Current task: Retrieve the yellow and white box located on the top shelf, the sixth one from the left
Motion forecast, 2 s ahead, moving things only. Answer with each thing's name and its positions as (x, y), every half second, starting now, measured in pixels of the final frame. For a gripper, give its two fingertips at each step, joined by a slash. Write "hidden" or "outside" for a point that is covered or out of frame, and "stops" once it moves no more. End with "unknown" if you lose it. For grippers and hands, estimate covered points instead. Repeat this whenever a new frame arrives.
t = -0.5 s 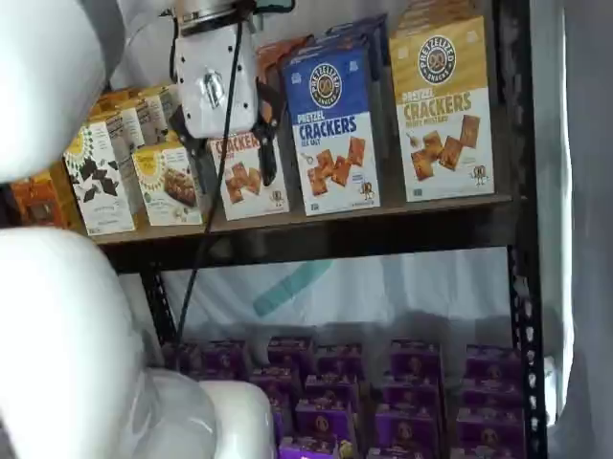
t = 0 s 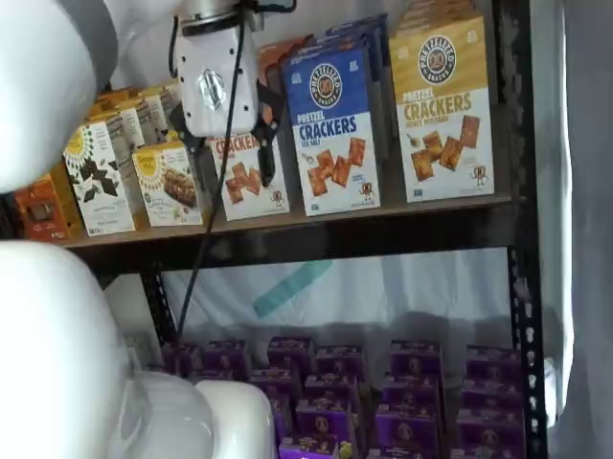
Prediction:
gripper: (210, 183)/(265, 181) (241, 175)/(296, 169) (280, 161)/(336, 154) (306, 154)/(363, 145) (335, 148)/(394, 137)

